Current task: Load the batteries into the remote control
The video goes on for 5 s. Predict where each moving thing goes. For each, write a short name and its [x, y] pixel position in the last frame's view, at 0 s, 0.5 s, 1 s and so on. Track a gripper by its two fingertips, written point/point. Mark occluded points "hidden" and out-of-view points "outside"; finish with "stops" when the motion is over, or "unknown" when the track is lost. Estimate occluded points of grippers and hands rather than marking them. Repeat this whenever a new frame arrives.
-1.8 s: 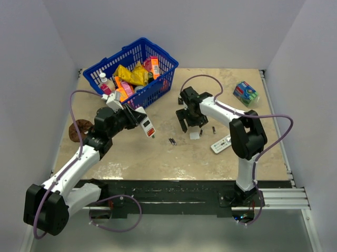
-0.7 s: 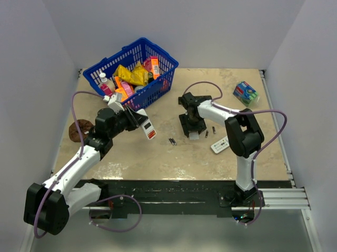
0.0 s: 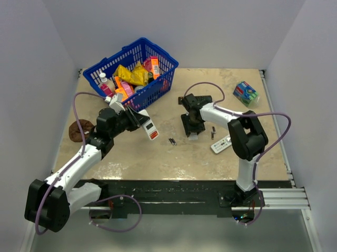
white remote with red batteries showing: [148, 125] [152, 127] [153, 121] [153, 114] [153, 112] [153, 111] [153, 112] [152, 112] [152, 112] [151, 111] [152, 115]
white battery cover: [193, 137] hidden hidden [164, 107] hidden [163, 111] [158, 109] [157, 109] [160, 110] [147, 159] [154, 188]
robot's left gripper: [147, 118]/[149, 117] [149, 120]/[151, 119] [152, 115]/[152, 113] [151, 108]/[150, 107] [151, 107]/[150, 105] [150, 107]/[150, 105] [150, 107]/[149, 105] [151, 107]/[150, 105] [150, 107]/[149, 105] [149, 106]/[148, 104] [149, 109]/[149, 107]
robot's right gripper: [189, 135]/[197, 133] [185, 121]/[193, 119] [165, 110]/[173, 106] [159, 109]/[166, 103] [156, 113]/[162, 106] [155, 115]/[162, 107] [155, 112]/[162, 105] [154, 112]/[161, 105] [156, 113]/[163, 106] [157, 115]/[160, 111] [166, 121]/[174, 114]

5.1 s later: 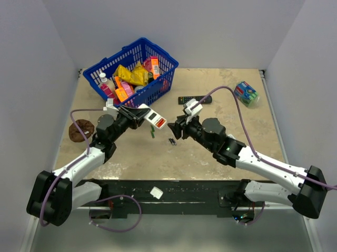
white remote with red batteries showing: [153, 117] [141, 119] [122, 122] [117, 126] [116, 128] [116, 129] [119, 128] [124, 129] [116, 125] [113, 125] [113, 125]
white battery cover: [156, 193] [156, 193] [156, 193] [156, 193] [156, 193] [157, 193] [158, 187] hidden hidden hidden [185, 148]
robot's left gripper: [149, 111]/[149, 109] [137, 113]/[139, 112] [117, 116]/[119, 115] [112, 120]/[114, 119] [111, 122]/[114, 121] [112, 123]/[115, 121] [114, 122]/[117, 121] [120, 123]/[123, 122] [112, 119]/[115, 118] [109, 119]/[111, 118] [108, 119]/[111, 118]
robot's right gripper: [168, 124]/[176, 117] [169, 149]/[174, 143] [161, 178]/[164, 173] [156, 185]/[158, 180] [156, 189]/[157, 186] [156, 188]/[156, 188] [157, 176]/[157, 176] [165, 140]/[165, 140] [177, 132]/[177, 132] [183, 137]/[183, 137] [182, 145]/[182, 145]

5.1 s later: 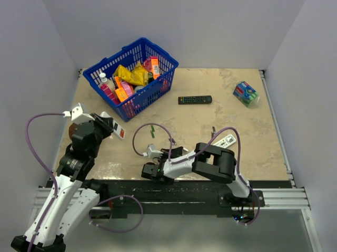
white remote with red batteries showing: [113, 125] [113, 125] [119, 122] [125, 123] [130, 124] [130, 125] [132, 125] [134, 125] stops
white battery cover: [185, 148] [185, 148] [185, 148] [185, 148] [185, 148] [185, 148] [184, 149] [183, 150] [175, 154] hidden hidden
robot's left gripper: [108, 119]/[111, 118] [108, 119]/[111, 118] [116, 115]/[118, 114] [126, 118]/[128, 117] [127, 118]/[129, 117] [127, 118]/[130, 117] [128, 118]/[131, 117] [132, 118]/[134, 117] [134, 116]/[136, 116] [131, 116]/[133, 116] [131, 116]/[133, 116]
robot's right gripper: [181, 147]/[181, 147] [172, 157]/[176, 151] [176, 144]/[193, 138] [181, 141]/[196, 143] [179, 146]/[194, 148] [180, 146]/[193, 149] [181, 148]/[191, 149] [179, 151]/[187, 149] [170, 158]/[178, 150] [168, 161]/[177, 150] [171, 162]/[179, 152]

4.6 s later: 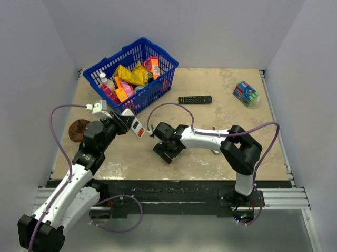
white remote with red batteries showing: [133, 123] [134, 123] [135, 123] [137, 125] [141, 127] [145, 127] [146, 126] [146, 126] [142, 126] [152, 131] [180, 142]
white battery cover: hidden hidden hidden hidden hidden hidden hidden [116, 187] [122, 184] stops
robot's left gripper: [131, 116]/[133, 116] [131, 116]/[133, 116] [131, 117]/[133, 116] [135, 118]/[137, 118] [140, 122]/[142, 121] [144, 120]/[145, 120] [145, 119]/[146, 119] [145, 119]/[146, 119] [139, 120]/[141, 119] [146, 127]/[148, 126] [183, 132]/[185, 132]
robot's right gripper: [169, 161]/[178, 150] [171, 161]/[179, 152] [172, 160]/[179, 152] [173, 158]/[179, 152] [172, 149]/[178, 142] [161, 136]/[168, 129] [157, 138]/[163, 131] [160, 138]/[165, 133] [163, 144]/[171, 137] [167, 143]/[177, 135] [185, 126]/[201, 122]

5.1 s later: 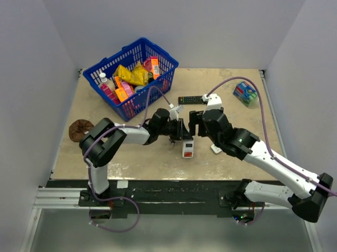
black battery: [171, 141] [168, 143] [165, 144] [154, 149] [142, 154] hidden hidden hidden hidden [162, 130] [162, 130]
black battery: [173, 141] [170, 143] [167, 144] [156, 149] [144, 154] hidden [148, 153] [161, 145] [175, 138] [180, 138] [180, 138]
robot's left gripper: [191, 138]/[193, 138] [191, 142]/[196, 142] [169, 137]/[183, 139] [133, 156]/[150, 156] [119, 178]/[137, 175] [125, 161]/[139, 156] [136, 155]/[143, 153] [158, 145]/[161, 145] [165, 132]/[168, 132] [150, 136]/[161, 137] [121, 170]/[134, 170]

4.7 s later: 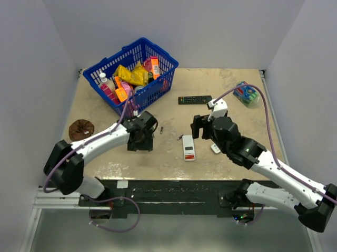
white battery cover: [122, 184] [122, 184] [122, 184] [122, 184] [122, 184] [122, 184] [122, 184] [123, 185] [128, 186] [143, 185] [153, 185]
robot's left gripper: [136, 150]/[149, 150] [117, 176]/[132, 175] [117, 180]/[134, 178] [117, 180]/[134, 179] [121, 156]/[137, 152] [108, 112]/[124, 105] [90, 91]/[108, 84] [96, 94]/[115, 87] [101, 96]/[119, 90] stops
robot's right gripper: [191, 124]/[209, 120] [189, 126]/[206, 122] [189, 126]/[206, 122] [190, 125]/[207, 121] [176, 141]/[188, 130] [143, 163]/[149, 149] [124, 177]/[128, 162] [114, 178]/[120, 161] [118, 181]/[122, 163] [138, 186]/[138, 167] [149, 181]/[157, 164]

